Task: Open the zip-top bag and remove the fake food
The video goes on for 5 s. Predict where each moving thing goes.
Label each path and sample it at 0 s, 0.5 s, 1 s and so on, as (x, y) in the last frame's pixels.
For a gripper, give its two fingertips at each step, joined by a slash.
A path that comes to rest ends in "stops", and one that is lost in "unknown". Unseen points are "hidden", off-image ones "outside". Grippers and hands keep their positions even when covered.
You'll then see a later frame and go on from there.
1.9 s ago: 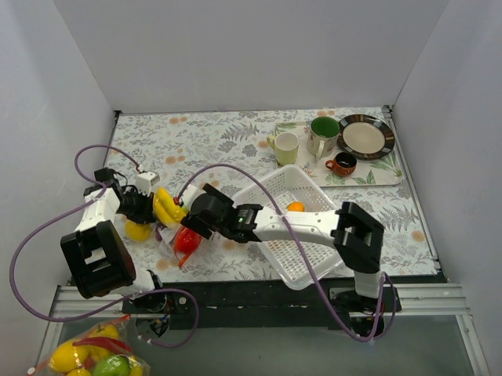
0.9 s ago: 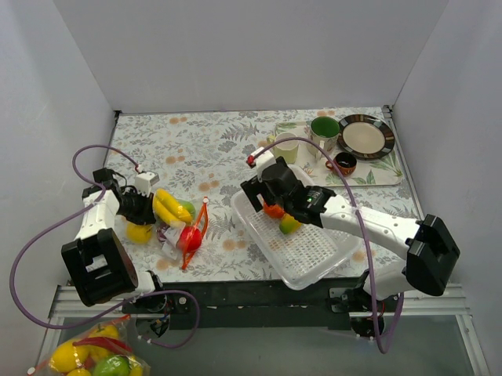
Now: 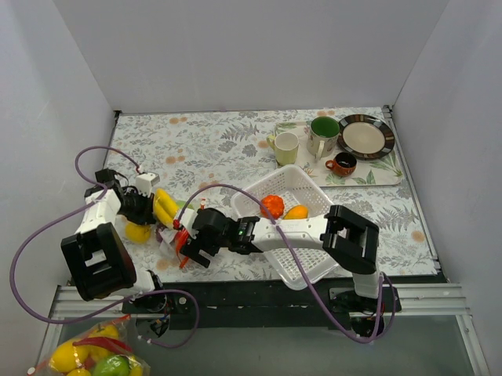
white plastic basket: (295, 226) (295, 226) (295, 226) (295, 226) (295, 226) (295, 226) (262, 223) (275, 214) (299, 205) stops
orange-green mango: (295, 215) (295, 215) (295, 215) (291, 222) (292, 225) (292, 223) (266, 218) (274, 213) (303, 207) stops
small orange pumpkin: (272, 206) (272, 206) (272, 206) (271, 207) (271, 205) (268, 207) (235, 207) (240, 204) hidden hidden hidden
red apple: (186, 240) (188, 244) (196, 237) (280, 188) hidden (296, 204) (259, 198) (268, 192) (282, 189) stops
yellow banana bunch: (168, 208) (169, 207) (171, 207) (173, 208) (176, 208) stops
purple onion: (166, 233) (166, 233) (167, 232) (169, 232) (172, 232) stops
robot's right gripper: (194, 258)/(204, 233) (184, 256)/(194, 232) (194, 249)/(203, 229) (266, 199)/(287, 188) (275, 202)/(301, 191) (228, 231)/(245, 209) (190, 235)/(204, 212) (221, 219)/(240, 201) (248, 225)/(269, 210) (243, 215)/(265, 197) (214, 230)/(232, 208)

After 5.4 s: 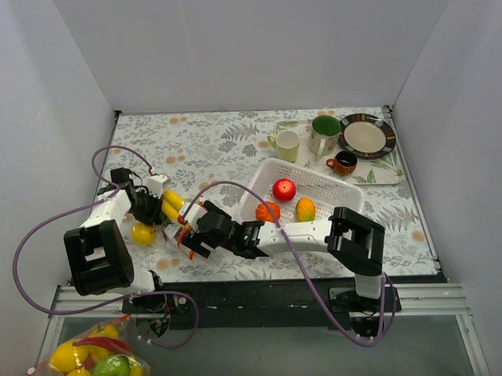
white plastic basket: (301, 205) (301, 205) (301, 205) (301, 205) (301, 205) (301, 205) (301, 205) (301, 205) (292, 208) (275, 214) (289, 227)
orange-green mango: (305, 210) (305, 210) hidden (305, 210) (305, 209) hidden hidden hidden (305, 207) (287, 210) (293, 220)
small orange pumpkin: (267, 212) (267, 213) (267, 212) (267, 212) hidden (267, 215) (267, 214) (268, 213) (259, 212) (242, 210) (256, 218)
red apple: (284, 190) (284, 190) (284, 190) (284, 190) (284, 190) hidden hidden hidden (275, 190) (261, 192) (271, 199)
yellow banana bunch: (177, 207) (177, 206) (176, 206) (184, 215) (207, 213) (257, 179) (273, 192) (287, 208) (286, 216) (270, 214) (276, 225)
purple onion: (173, 233) (173, 231) (172, 230) (176, 237) (178, 241) (177, 240) (185, 236) (192, 231) (193, 227) (186, 225) (187, 226)
yellow lemon: (143, 233) (143, 233) (142, 234) (142, 237) (142, 237) (143, 235) (151, 234) (159, 234) (164, 235) stops
robot's left gripper: (160, 222)/(161, 223) (158, 221)/(159, 221) (159, 223)/(160, 224) (159, 227)/(160, 228) (158, 223)/(159, 224) (160, 222)/(161, 223) (165, 199)/(166, 200) (166, 220)/(167, 220) (158, 231)/(159, 231) stops
robot's right gripper: (196, 241)/(209, 218) (189, 234)/(201, 211) (184, 224)/(196, 202) (186, 227)/(194, 211) (207, 243)/(215, 227) (256, 202)/(272, 190) (291, 217)/(317, 208) (249, 215)/(274, 198) (221, 240)/(237, 218) (191, 224)/(208, 201) (239, 238)/(248, 228)

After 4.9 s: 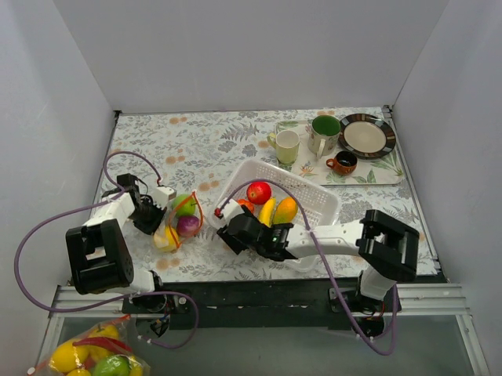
clear zip-top bag with orange zipper: (169, 224) (169, 224) (169, 225) (169, 226) (169, 226) (169, 227) (168, 227) (168, 228) (167, 229) (165, 231) (164, 233)
white plastic basket: (276, 213) (303, 238) (306, 240) (306, 240) (309, 238) (312, 223) (308, 205) (299, 202) stops
orange-green mango: (285, 211) (325, 261) (328, 266) (328, 265) (330, 263) (335, 241) (334, 209) (326, 193) stops
small orange pumpkin: (243, 209) (283, 232) (289, 236) (290, 236) (294, 233) (298, 225) (293, 215) (283, 211) stops
red apple: (259, 193) (306, 221) hidden (310, 222) (313, 221) (315, 208) (305, 193) (283, 190) (288, 190) stops
yellow banana bunch: (267, 215) (302, 264) (310, 265) (311, 264) (312, 262) (321, 246) (323, 219) (311, 201) stops
robot's right gripper: (230, 238)/(243, 224) (248, 245)/(269, 227) (231, 225)/(251, 206) (223, 200)/(252, 198) (257, 202)/(281, 210) (260, 202)/(267, 203) (249, 210)/(256, 210) (235, 223)/(259, 220) (196, 234)/(216, 213) (181, 250)/(193, 225) (183, 246)/(194, 226)

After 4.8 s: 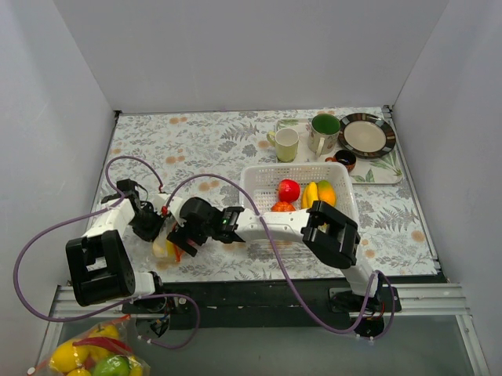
clear zip-top bag with orange zipper: (164, 233) (166, 233) (170, 233) (171, 233) (168, 233) (165, 233) (164, 229) (164, 229) (168, 232) (172, 232) (176, 232)
purple onion: hidden hidden (213, 217) hidden (261, 211) (261, 214) hidden hidden hidden hidden (262, 219)
yellow lemon: (165, 248) (165, 248) (167, 248) (169, 248) (169, 246) (169, 246) (169, 242) (168, 243) (169, 247) (171, 247) (174, 245)
robot's left gripper: (156, 240)/(157, 240) (156, 241)/(157, 241) (157, 240)/(158, 241) (159, 237)/(160, 238) (160, 238)/(162, 238) (160, 237)/(161, 237) (159, 237)/(160, 238) (159, 237)/(160, 238) (157, 239)/(158, 240) (157, 225)/(158, 226) (162, 232)/(163, 233)
robot's right gripper: (183, 247)/(195, 224) (190, 242)/(199, 227) (241, 213)/(256, 200) (265, 202)/(290, 190) (206, 227)/(224, 205) (184, 233)/(198, 210) (177, 223)/(191, 201) (174, 228)/(187, 209) (200, 234)/(214, 215) (247, 201)/(268, 187) (257, 201)/(281, 187)

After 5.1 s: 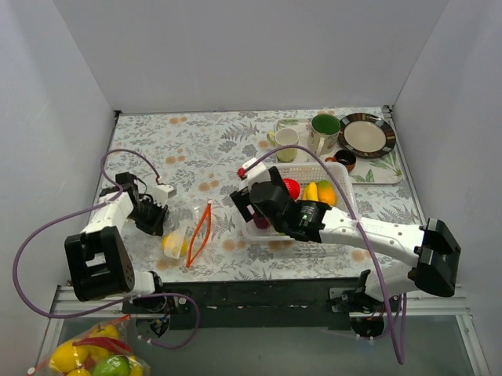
clear zip-top bag with orange zipper: (177, 232) (171, 232) (173, 225) (178, 213) (181, 206) (183, 221) (174, 226) (166, 230) (166, 230) (167, 227) (169, 225)
yellow lemon: (175, 245) (173, 244) (174, 231) (186, 226) (199, 228) hidden (200, 221) (193, 225) (194, 228) (218, 212) (253, 189)
dark green fake vegetable: hidden hidden (176, 201) (177, 199) (180, 201) (183, 219) (181, 218) (177, 224) stops
robot's left gripper: (162, 233)/(163, 234) (161, 235)/(162, 235) (164, 214)/(165, 215) (169, 213)/(170, 213) (174, 192)/(175, 192) (168, 220)/(169, 221) (155, 235)/(157, 235) (150, 237)/(151, 238) (151, 237)/(152, 237) (149, 233)/(150, 235) (149, 227)/(150, 228)
robot's right gripper: (243, 201)/(267, 185) (206, 242)/(222, 220) (190, 245)/(204, 221) (196, 248)/(211, 226) (204, 243)/(221, 222) (206, 230)/(224, 210) (202, 226)/(218, 205) (197, 234)/(211, 212) (188, 239)/(200, 219) (205, 214)/(219, 197) (262, 200)/(280, 188)

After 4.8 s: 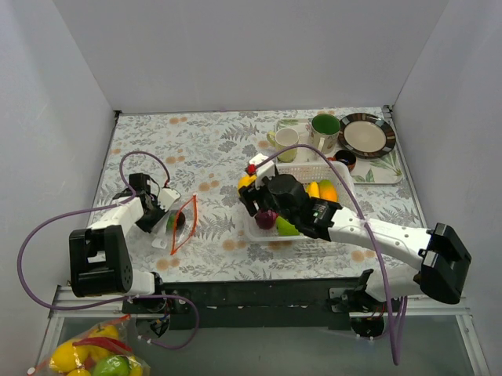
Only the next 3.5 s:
clear zip-top bag with orange zipper: (169, 225) (169, 225) (168, 224) (167, 224) (165, 223) (165, 223) (166, 219) (188, 205)
yellow lemon: (249, 185) (263, 197) (266, 194) (265, 192) stops
dark green fake vegetable: (177, 221) (177, 221) (177, 221) (176, 221) (175, 220) (175, 220) (188, 218) (240, 193)
robot's left gripper: (148, 228)/(149, 229) (149, 227)/(150, 228) (149, 227)/(150, 228) (150, 227)/(152, 228) (150, 227)/(152, 228) (150, 227)/(152, 228) (151, 226)/(152, 227) (167, 191)/(183, 198)
robot's right gripper: (242, 196)/(259, 181) (250, 194)/(273, 179) (205, 233)/(217, 213) (178, 230)/(190, 208) (177, 234)/(188, 212) (170, 230)/(181, 210) (184, 229)/(193, 214) (235, 197)/(250, 183)

